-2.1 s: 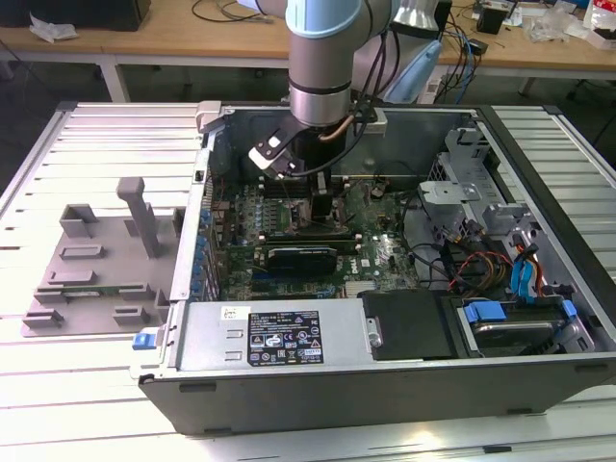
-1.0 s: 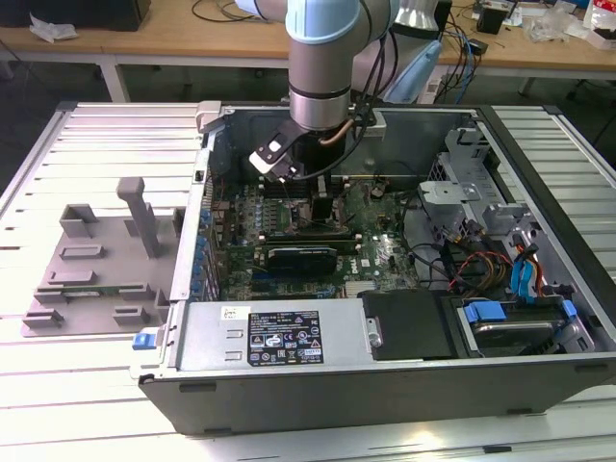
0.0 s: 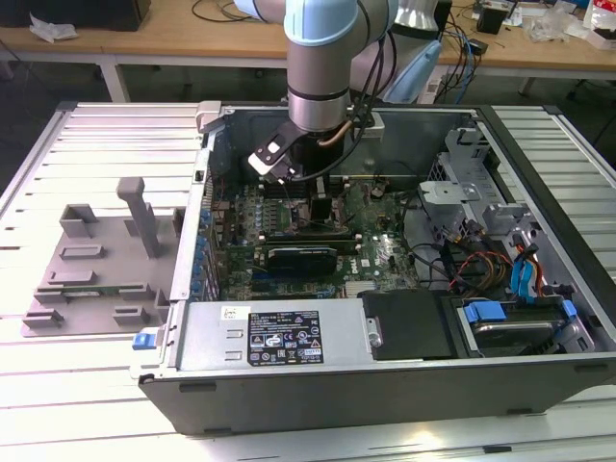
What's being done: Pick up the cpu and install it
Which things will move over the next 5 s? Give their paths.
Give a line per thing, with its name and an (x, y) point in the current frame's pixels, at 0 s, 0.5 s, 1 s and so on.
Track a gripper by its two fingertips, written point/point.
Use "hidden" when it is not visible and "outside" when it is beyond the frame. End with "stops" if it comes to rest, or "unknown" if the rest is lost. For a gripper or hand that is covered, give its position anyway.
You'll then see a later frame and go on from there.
gripper: (316, 227)/(313, 208) (317, 227)/(314, 208) (317, 227)/(314, 208) (317, 227)/(314, 208) (317, 228)/(314, 206) (317, 226)/(314, 204) (317, 225)/(314, 203) (317, 222)/(314, 200) (316, 215)/(315, 208) stops

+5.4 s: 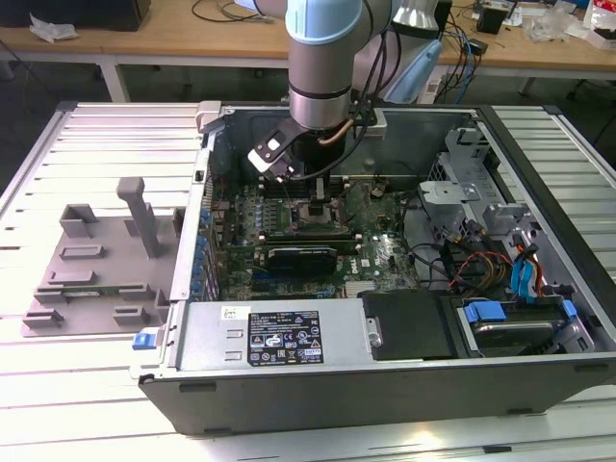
gripper: (315, 213)/(315, 213) (315, 214)/(315, 214) (316, 211)/(316, 211) (317, 198)/(317, 198) (317, 193)/(317, 193) (317, 193)/(317, 193) (317, 193)/(317, 192) (317, 192)/(317, 192) stops

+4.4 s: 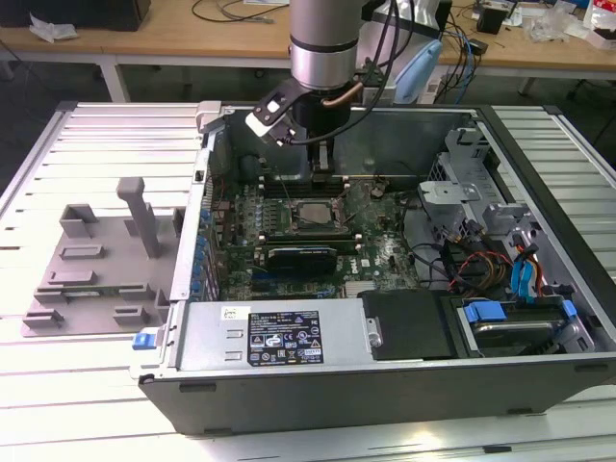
gripper: (318, 190)/(318, 190) (318, 188)/(318, 187) (318, 188)/(318, 187) (323, 188)/(323, 187) (332, 187)/(332, 187) (339, 187)/(339, 187) (343, 186)/(343, 186) (343, 182)/(343, 181) (348, 182)/(348, 181) (357, 181)/(357, 181) (369, 181)/(369, 181)

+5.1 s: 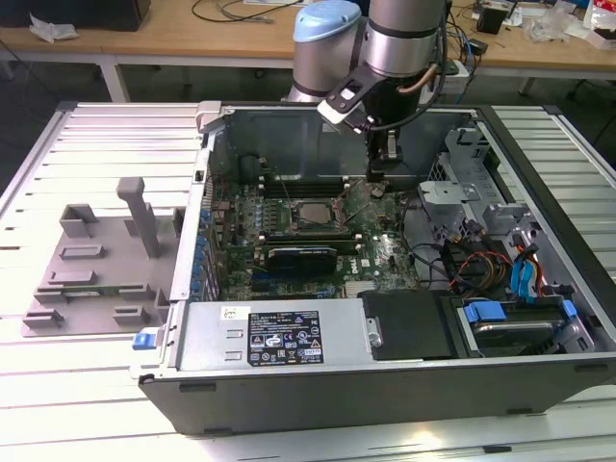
metal CPU socket retention plate: (354, 201) (354, 201) (354, 201) (354, 201) (354, 201) (348, 201) (342, 200) (335, 202) (323, 209) (316, 213) (316, 213)
gripper: (371, 181)/(371, 181) (381, 183)/(381, 182) (380, 191)/(380, 191) (380, 193)/(380, 193) (373, 193)/(373, 193) (370, 193)/(369, 193) (358, 193)/(358, 192) (340, 192)/(340, 192) (339, 192)/(339, 192) (332, 195)/(332, 195) (328, 201)/(328, 200)

